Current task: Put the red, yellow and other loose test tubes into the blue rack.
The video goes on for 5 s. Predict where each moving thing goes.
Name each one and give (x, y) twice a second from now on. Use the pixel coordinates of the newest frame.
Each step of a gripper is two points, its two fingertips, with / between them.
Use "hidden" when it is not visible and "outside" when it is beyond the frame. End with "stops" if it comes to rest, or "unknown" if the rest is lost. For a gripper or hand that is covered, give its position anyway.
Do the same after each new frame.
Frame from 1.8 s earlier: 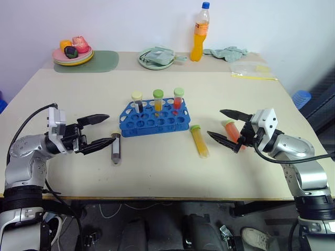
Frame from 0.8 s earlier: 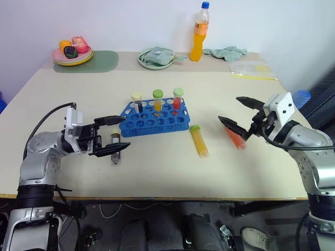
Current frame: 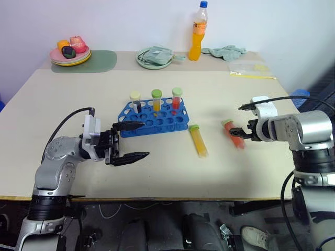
red test tube with light green cap: (234, 134) (235, 134) (220, 120) (194, 95) (182, 101) (179, 106) (179, 109) (179, 112) (178, 114) (182, 114) (182, 114)
left gripper: (146, 124)/(150, 153) (146, 128)/(152, 157) (141, 126)/(147, 153) (133, 120)/(139, 145) (126, 121)/(132, 146) (126, 120)/(132, 145) (128, 119)/(134, 145) (129, 119)/(136, 144) (131, 120)/(139, 145) (138, 120)/(144, 144) (142, 125)/(149, 150)
right gripper: (248, 126)/(229, 131) (242, 129)/(229, 133) (225, 116)/(213, 118) (200, 92)/(186, 93) (188, 95)/(176, 96) (184, 100)/(173, 102) (190, 103)/(177, 109) (200, 106)/(182, 116) (215, 118)/(197, 131) (211, 127)/(195, 134) (205, 123)/(188, 131)

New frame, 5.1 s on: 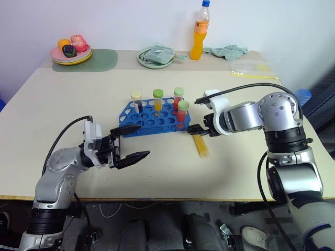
yellow test tube with green cap: (199, 141) (199, 141) (199, 141) (201, 141) (191, 132) (173, 120) (155, 109) (154, 108) (154, 110) (155, 113) (155, 115)
left gripper: (142, 126)/(150, 152) (142, 126)/(151, 150) (143, 126)/(152, 150) (143, 127)/(152, 151) (140, 126)/(149, 150) (134, 123)/(143, 147) (128, 121)/(137, 144) (128, 121)/(137, 143) (129, 121)/(138, 144) (120, 122)/(131, 142) (110, 124)/(125, 140)
right gripper: (204, 123)/(187, 130) (203, 129)/(187, 138) (204, 131)/(191, 139) (205, 134)/(195, 140) (194, 127)/(185, 131) (177, 116)/(167, 121) (160, 106)/(149, 111) (158, 105)/(148, 110) (159, 106)/(148, 111) (169, 110)/(161, 123) (180, 114)/(174, 135)

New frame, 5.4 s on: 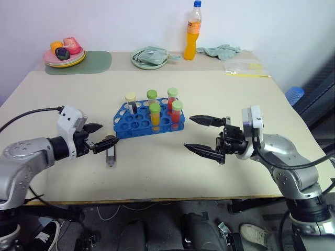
red test tube with light green cap: (176, 115) (179, 115) (181, 115) (183, 115) (186, 115) (184, 115) stops
yellow test tube with green cap: (155, 117) (158, 116) (160, 116) (162, 116) (165, 116) (163, 116) stops
dark test tube with cream cap: (110, 151) (113, 149) (115, 149) (117, 148) (121, 147) (102, 132) (117, 121) (137, 114) (144, 112) (142, 111) (141, 111)
left gripper: (103, 125)/(119, 139) (98, 136)/(117, 140) (98, 144)/(117, 141) (107, 146)/(126, 142) (116, 146)/(127, 143) (98, 134)/(109, 132) (116, 118)/(125, 121) (136, 108)/(145, 114) (141, 106)/(150, 111) (138, 106)/(147, 110) (137, 106)/(147, 110)
right gripper: (189, 118)/(184, 145) (179, 118)/(174, 147) (172, 121)/(167, 150) (171, 122)/(164, 149) (171, 121)/(163, 149) (171, 123)/(164, 150) (175, 119)/(167, 145) (180, 115)/(169, 141) (183, 112)/(171, 137) (185, 109)/(173, 134) (185, 108)/(174, 133)

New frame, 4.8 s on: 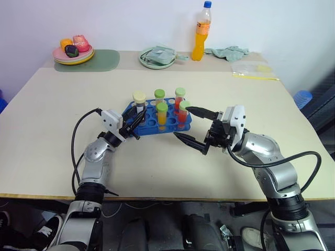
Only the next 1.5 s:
left gripper: (136, 106)/(146, 109) (137, 107)/(147, 111) (136, 109)/(146, 113) (138, 112)/(150, 120)

